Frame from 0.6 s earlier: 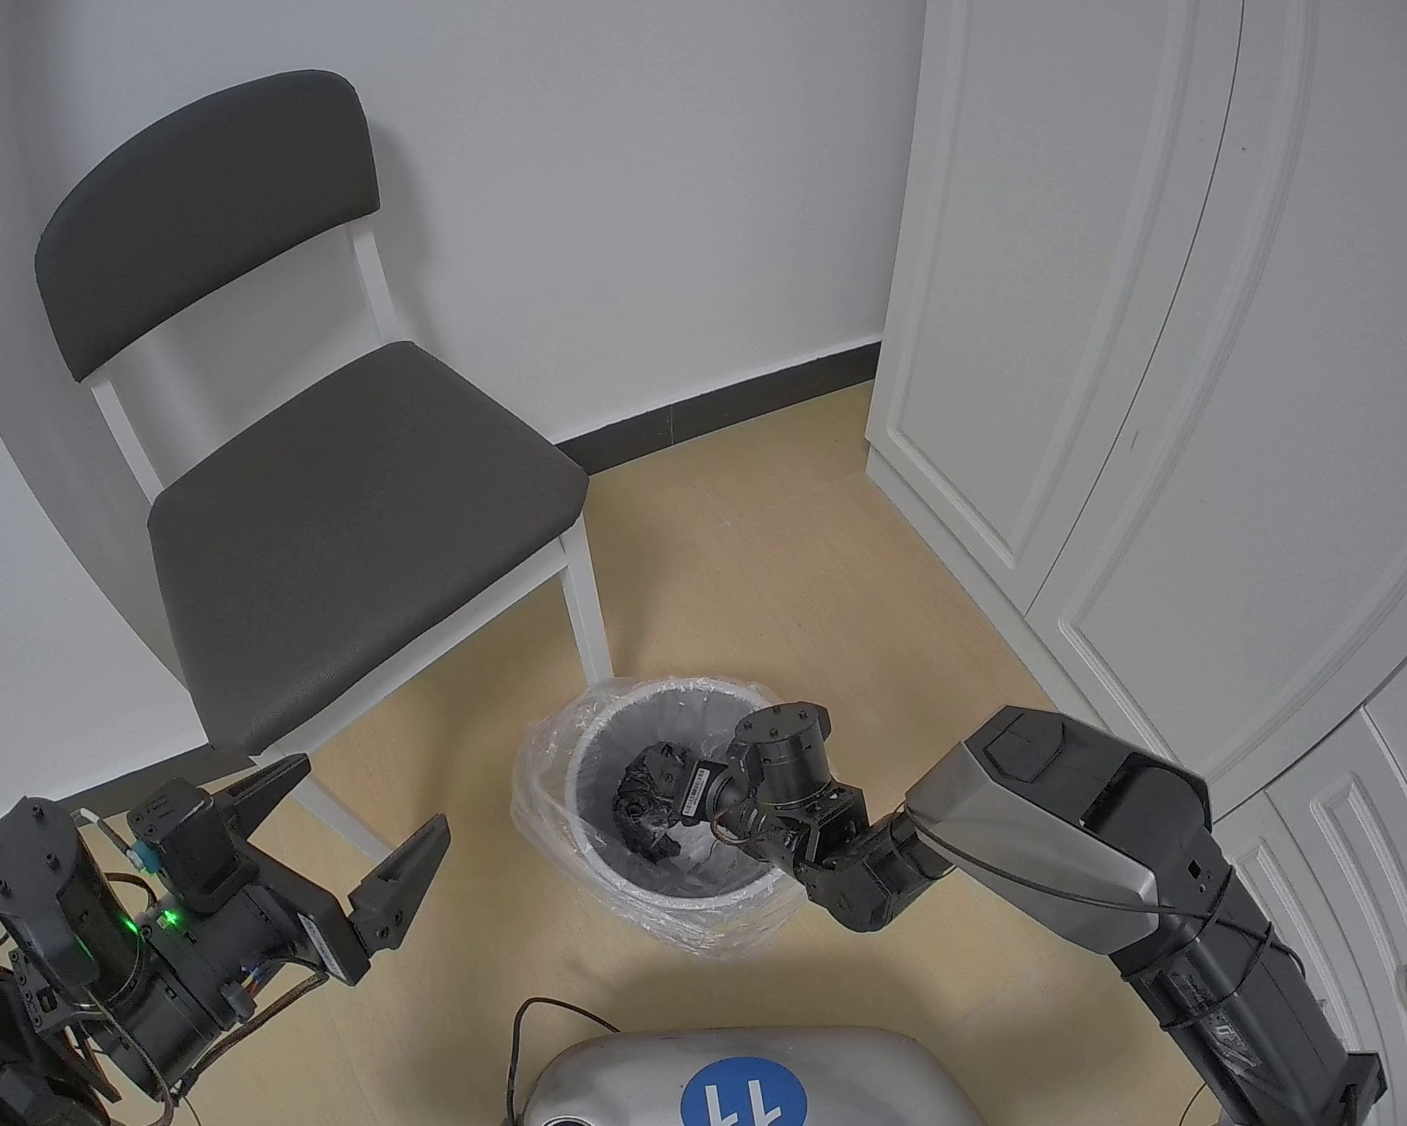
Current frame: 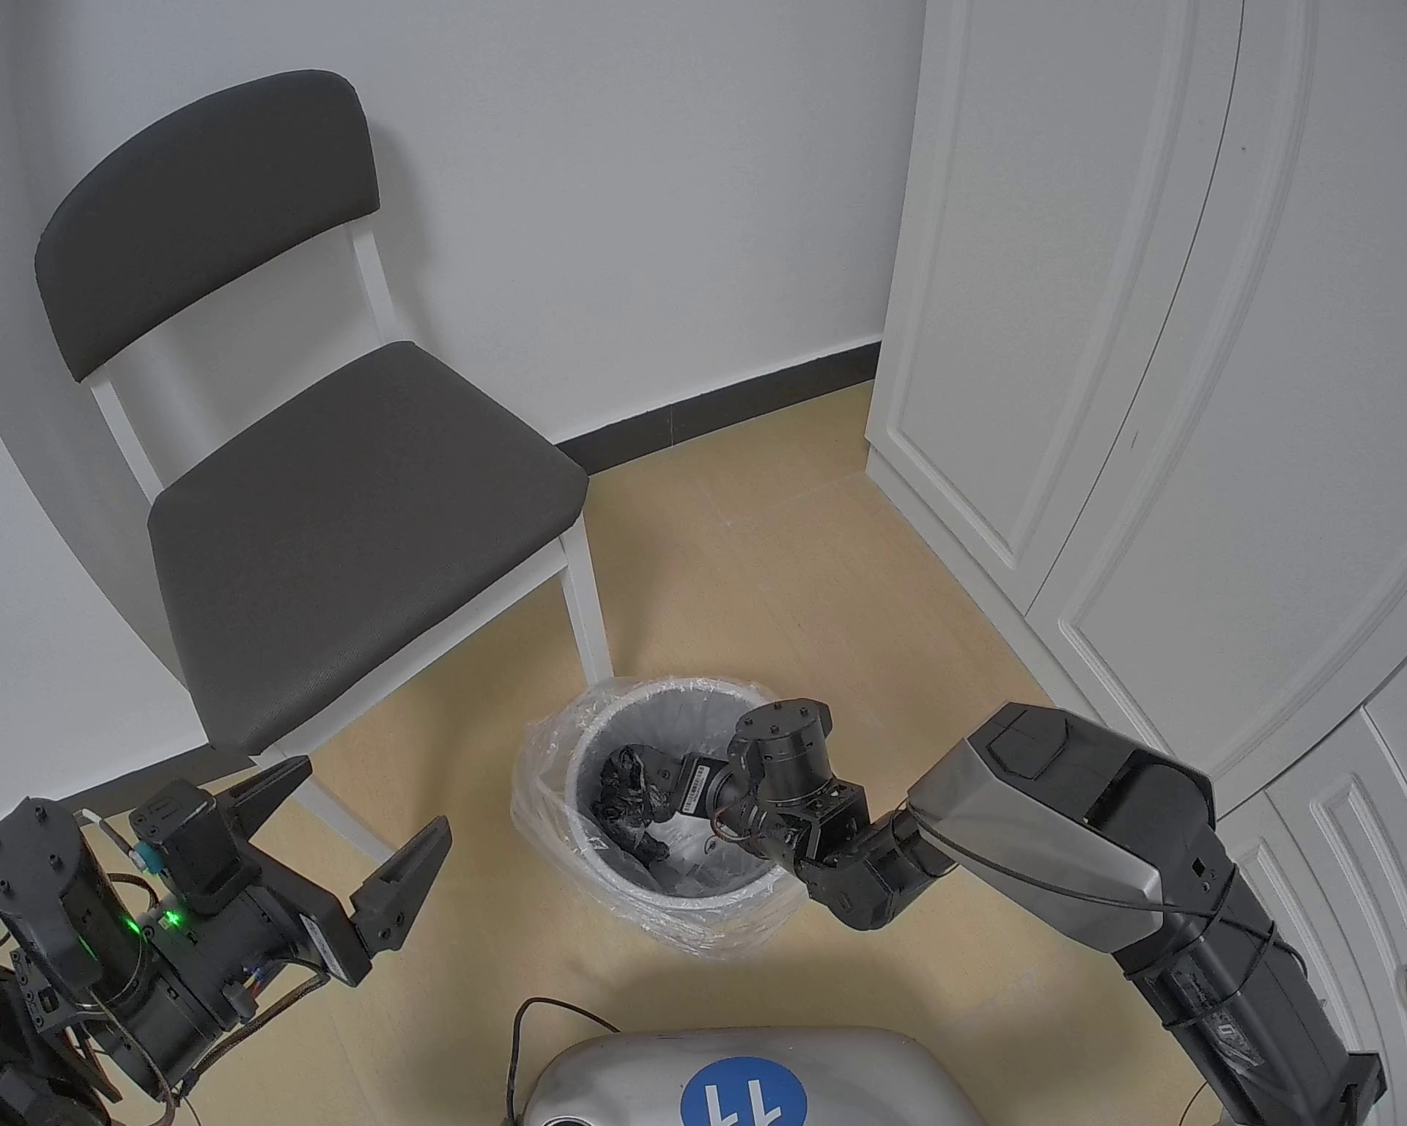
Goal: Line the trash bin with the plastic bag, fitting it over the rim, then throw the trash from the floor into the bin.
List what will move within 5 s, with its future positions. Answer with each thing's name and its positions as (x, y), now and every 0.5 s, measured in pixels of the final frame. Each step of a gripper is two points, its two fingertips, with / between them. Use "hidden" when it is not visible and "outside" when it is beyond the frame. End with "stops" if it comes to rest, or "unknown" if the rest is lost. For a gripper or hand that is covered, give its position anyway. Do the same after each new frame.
robot's left gripper: (308, 767)/(441, 825) (310, 766)/(444, 825) (308, 763)/(441, 822) (275, 737)/(410, 799) (153, 663)/(282, 715) (74, 605)/(196, 639) (36, 586)/(153, 612) (0, 580)/(115, 598) outside/(92, 611) outside/(6, 654) outside
robot's right gripper: (651, 753)/(736, 772) (649, 732)/(740, 748) (687, 771)/(788, 768) (764, 749)/(865, 729) (846, 628)/(947, 613) (951, 516)/(1056, 501) (1053, 485)/(1155, 477) (1191, 539)/(1285, 535) (1339, 536)/outside outside outside

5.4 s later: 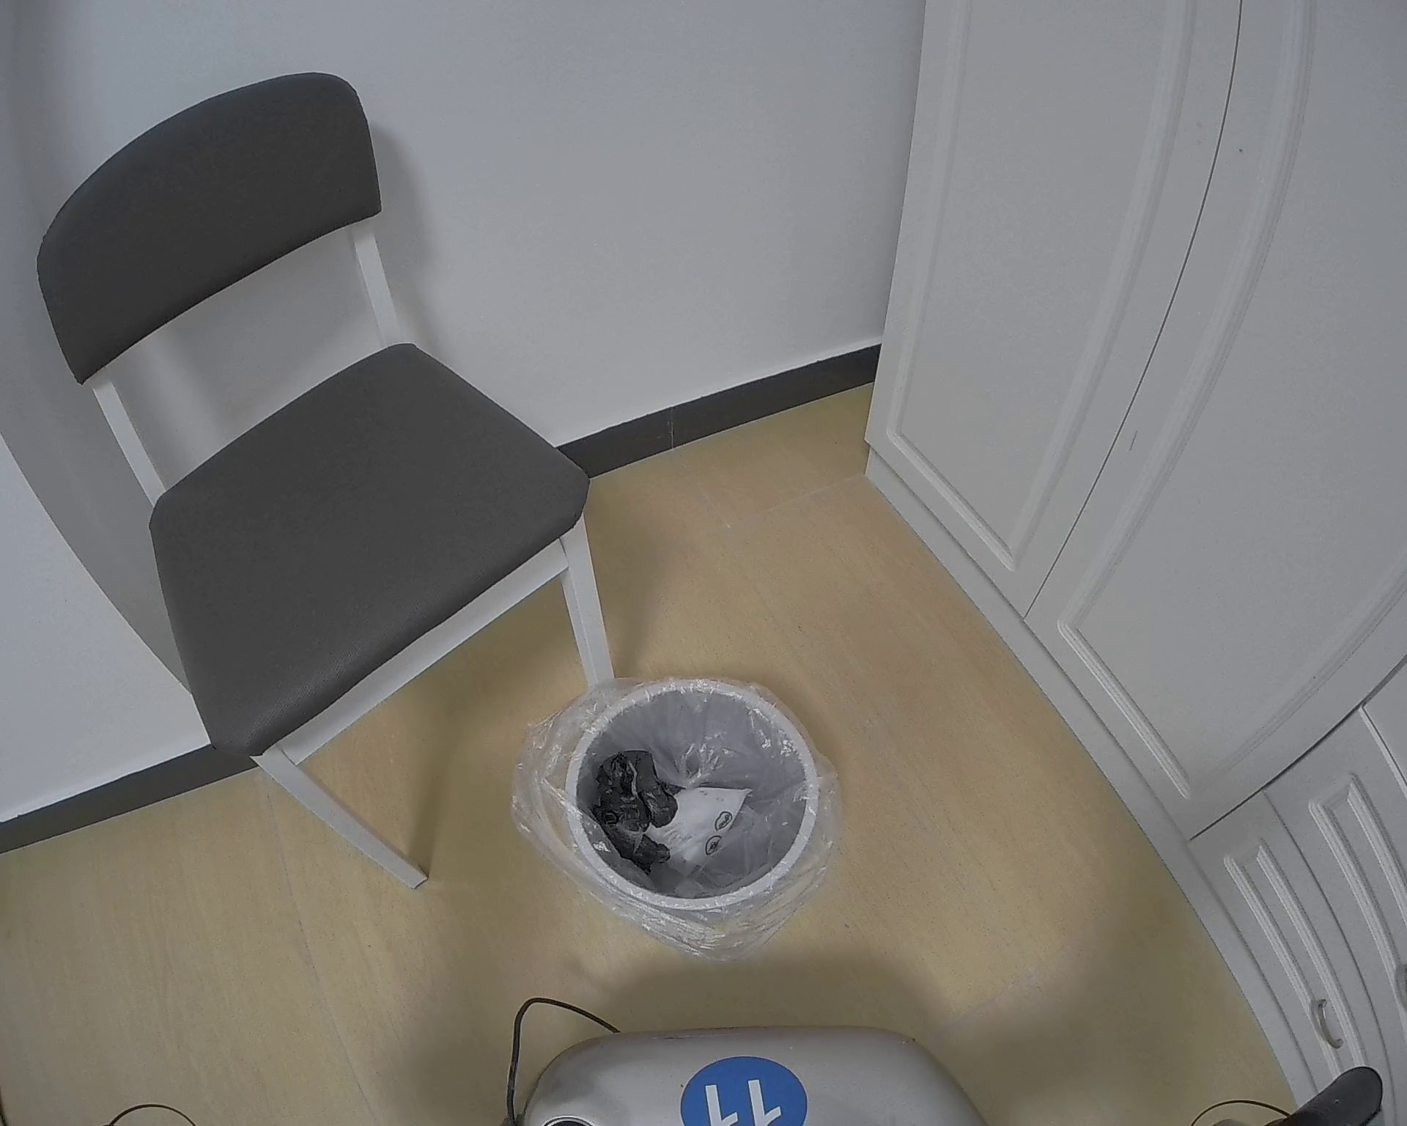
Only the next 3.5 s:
robot's left gripper: outside outside outside/(62, 915) (22, 923)/(119, 961) (63, 945)/(164, 997) stops
robot's right gripper: outside outside outside outside outside (1341, 926)/outside (1320, 948)/(1395, 891) (1322, 945)/(1394, 902)

